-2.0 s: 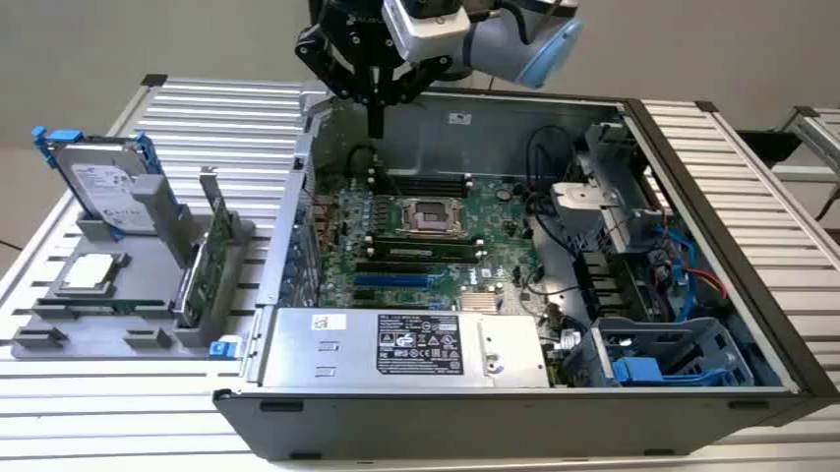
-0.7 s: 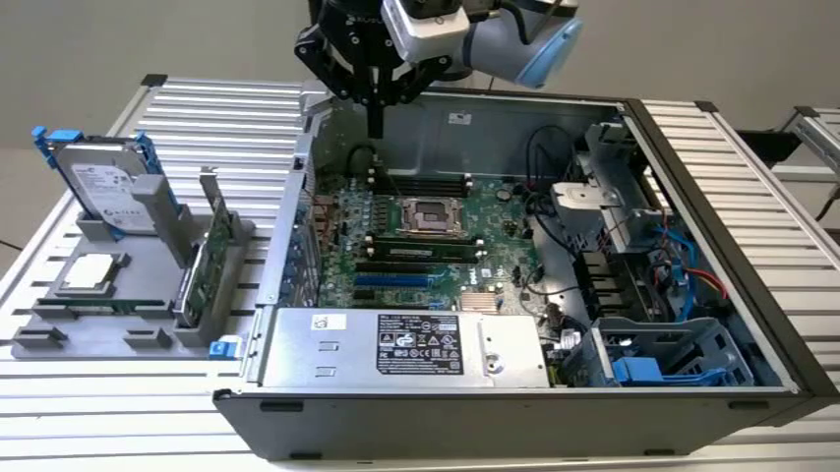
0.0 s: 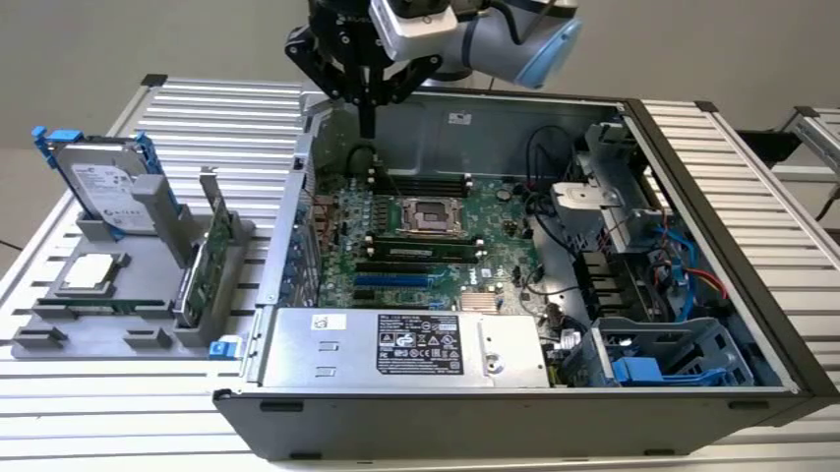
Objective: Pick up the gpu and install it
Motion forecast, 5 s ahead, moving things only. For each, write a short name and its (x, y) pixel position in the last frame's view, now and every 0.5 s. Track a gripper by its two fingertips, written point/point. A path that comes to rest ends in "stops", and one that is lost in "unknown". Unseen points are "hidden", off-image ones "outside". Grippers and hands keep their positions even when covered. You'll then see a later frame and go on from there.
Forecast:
gripper: (368, 132)/(368, 132) (360, 131)/(360, 131) (354, 131)/(354, 131) (345, 131)/(345, 131) (335, 131)/(335, 131) (326, 130)/(326, 130) (317, 130)/(317, 130) (310, 130)/(310, 130) (303, 129)/(303, 129) (297, 129)/(297, 129) (290, 129)/(290, 129)

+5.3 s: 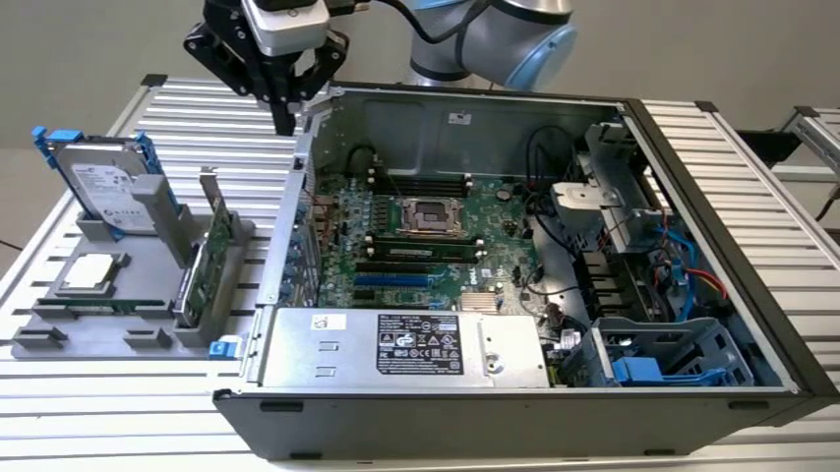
gripper: (286, 129)/(286, 129) (278, 129)/(278, 129) (269, 128)/(269, 128) (259, 128)/(259, 128) (248, 128)/(248, 128) (237, 127)/(237, 127) (226, 127)/(226, 127) (215, 126)/(215, 126) (204, 126)/(204, 126) (193, 126)/(193, 126) (183, 125)/(183, 125)

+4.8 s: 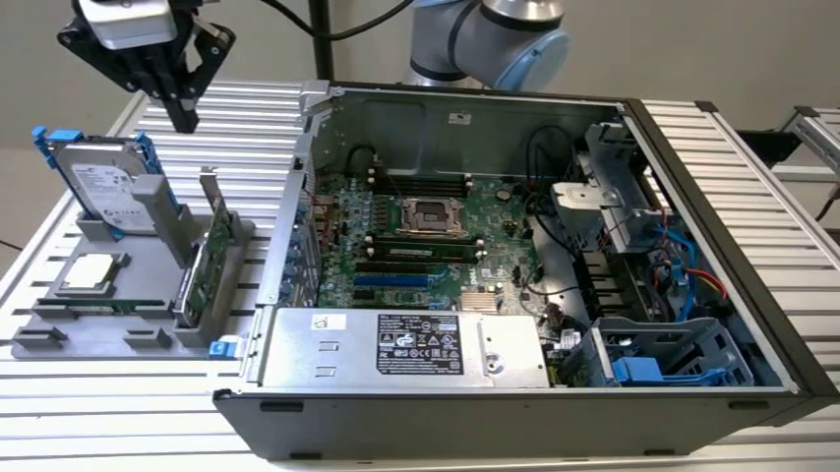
gripper: (187, 126)/(187, 126) (177, 125)/(177, 125) (168, 125)/(168, 125) (160, 125)/(160, 125) (152, 124)/(152, 124) (150, 124)/(150, 124) (149, 126)/(149, 126) (146, 131)/(146, 131) (142, 138)/(142, 138) (139, 146)/(139, 146) (138, 152)/(138, 152)

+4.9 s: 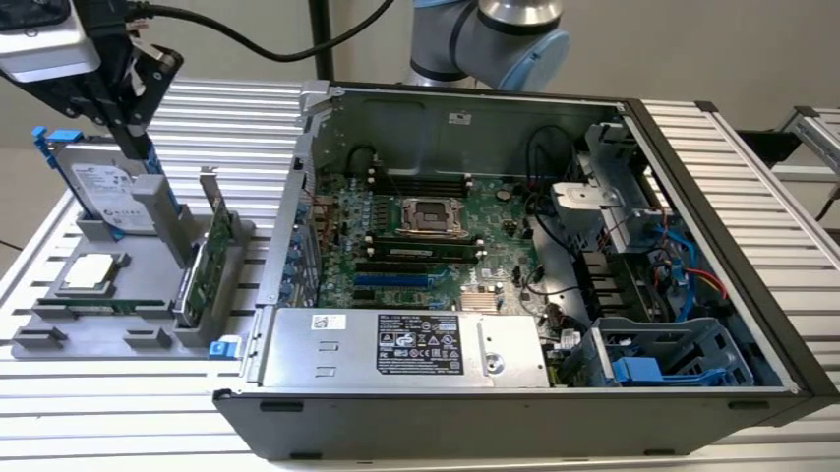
gripper: (137, 151)/(137, 151) (140, 155)/(140, 155) (143, 158)/(143, 158) (142, 159)/(142, 159) (142, 159)/(142, 159) (142, 159)/(142, 159) (187, 151)/(82, 144) stops

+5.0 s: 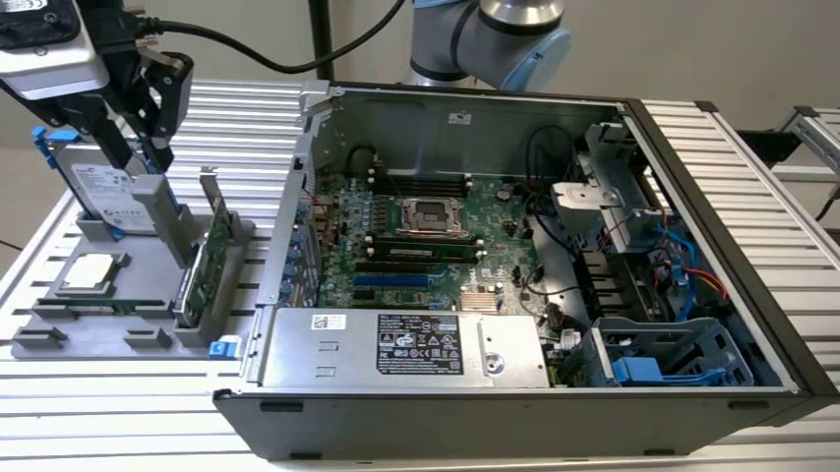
gripper: (188, 154)/(83, 147) (188, 156)/(84, 148) (190, 159)/(86, 152) (191, 162)/(88, 155) (192, 164)/(89, 157) (192, 166)/(90, 159) (193, 167)/(91, 160) (193, 169)/(92, 162) (194, 171)/(93, 164) stops

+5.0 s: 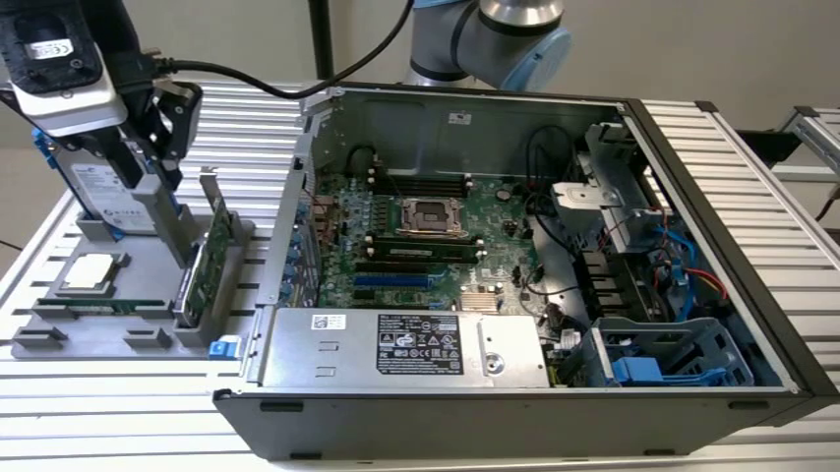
gripper: (196, 175)/(96, 168) (197, 177)/(97, 170) (197, 179)/(99, 172) (198, 181)/(100, 174) (199, 183)/(101, 176) (200, 185)/(102, 178) (201, 187)/(104, 180) (201, 189)/(105, 183) (202, 191)/(106, 185) stops

